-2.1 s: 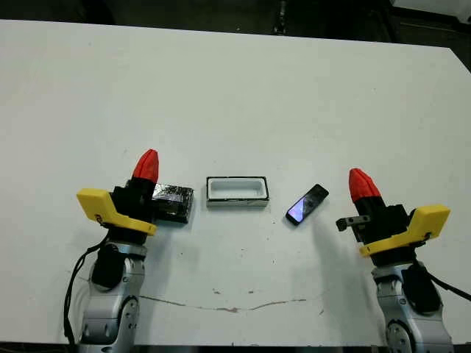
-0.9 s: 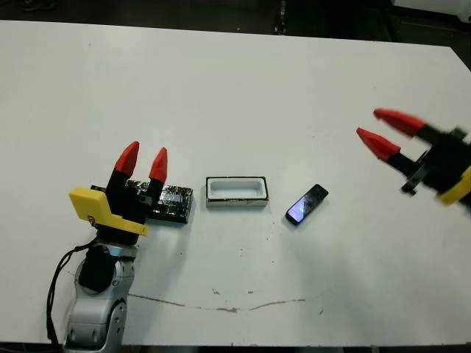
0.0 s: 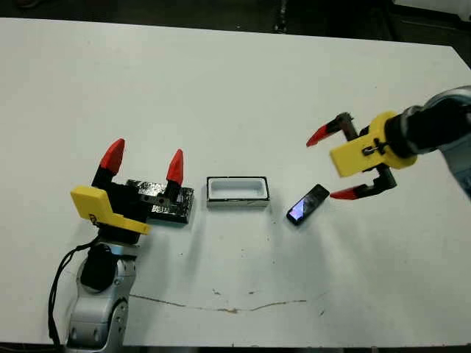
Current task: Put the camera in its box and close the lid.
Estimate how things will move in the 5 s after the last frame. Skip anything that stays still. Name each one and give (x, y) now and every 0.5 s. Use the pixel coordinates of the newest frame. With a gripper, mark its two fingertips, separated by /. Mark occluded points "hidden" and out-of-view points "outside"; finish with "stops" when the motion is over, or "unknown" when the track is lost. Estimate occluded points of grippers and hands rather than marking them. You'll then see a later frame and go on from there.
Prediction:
small black camera: (308, 204) (308, 204) (308, 204) (308, 204) (306, 192) (303, 177) (285, 164) (260, 164) (239, 170) (229, 175) (231, 179)
right gripper: (330, 196)/(307, 146) (327, 204)/(301, 163) (324, 214)/(295, 174) (318, 212)/(299, 186) (316, 200)/(302, 179) (315, 185)/(304, 166) (294, 176)/(291, 158) (266, 181)/(269, 162) (247, 185)/(248, 165) (237, 189)/(238, 169) (238, 192)/(238, 173)

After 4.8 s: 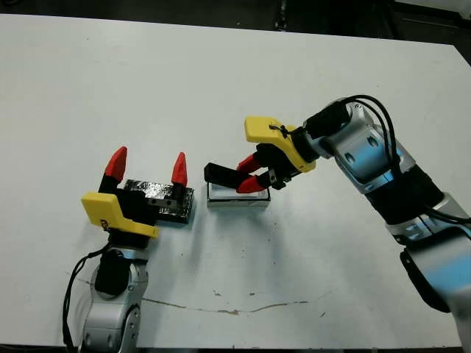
small black camera: (228, 177) (234, 182) (240, 182) (241, 182) (238, 187) stops
left gripper: (125, 146)/(183, 152) (125, 147)/(183, 152) (125, 147)/(183, 152) (125, 147)/(183, 152) (125, 148)/(183, 153) (125, 148)/(183, 153) (125, 148)/(183, 153) (127, 143)/(181, 154) (134, 126)/(174, 161) (141, 109)/(168, 168) (159, 141)/(154, 195)
right gripper: (236, 191)/(236, 171) (241, 194)/(241, 176) (247, 196)/(247, 176) (249, 195)/(249, 176) (249, 196)/(247, 175) (252, 199)/(248, 162) (274, 186)/(273, 139) (305, 150)/(326, 107) (315, 174)/(328, 152) (326, 199)/(330, 196) (326, 199)/(329, 196)

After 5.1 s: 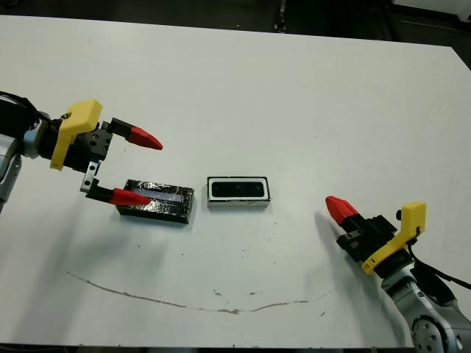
glossy black box lid: (155, 201) (155, 201) (155, 201) (155, 201) (155, 201) (162, 186) (170, 168) (183, 159) (200, 175) (213, 181) (221, 182)
left gripper: (163, 148)/(151, 201) (169, 157)/(153, 212) (166, 170)/(150, 220) (169, 174)/(154, 223) (165, 181)/(156, 220) (165, 168)/(165, 203) (166, 150)/(175, 182) (177, 143)/(189, 172) (196, 160)/(206, 187) (209, 166)/(217, 193) (217, 167)/(226, 193)

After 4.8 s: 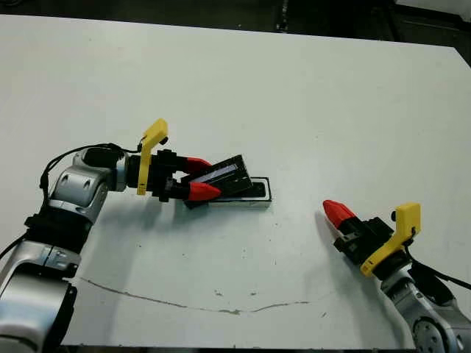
glossy black box lid: (216, 181) (228, 184) (239, 187) (245, 188) (245, 190) (244, 190) (241, 190) stops
left gripper: (212, 166)/(221, 192) (226, 169)/(233, 196) (239, 171)/(245, 199) (247, 172)/(252, 199) (250, 174)/(254, 210) (249, 174)/(253, 215) (211, 164)/(216, 206) (175, 149)/(182, 192) (182, 123)/(200, 159) (229, 119)/(257, 138) (246, 154)/(259, 163)

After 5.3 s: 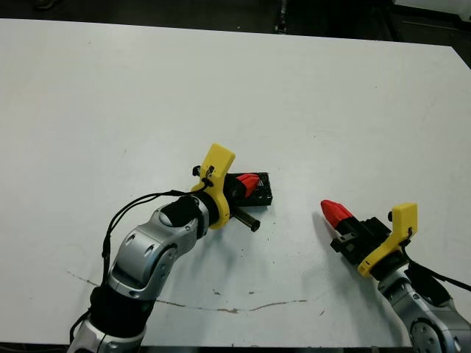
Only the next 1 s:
left gripper: (257, 175)/(260, 179) (256, 177)/(259, 181) (227, 148)/(231, 152)

